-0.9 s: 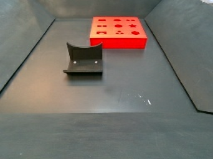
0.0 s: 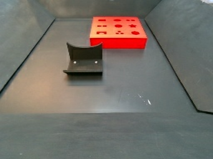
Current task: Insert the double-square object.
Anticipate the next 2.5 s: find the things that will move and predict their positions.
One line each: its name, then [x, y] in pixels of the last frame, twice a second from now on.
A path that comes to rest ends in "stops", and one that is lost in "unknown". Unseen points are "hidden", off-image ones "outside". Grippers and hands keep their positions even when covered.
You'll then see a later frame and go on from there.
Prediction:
grey-blue double-square peg: hidden hidden [101, 7] [101, 8] [103, 9] [105, 16]

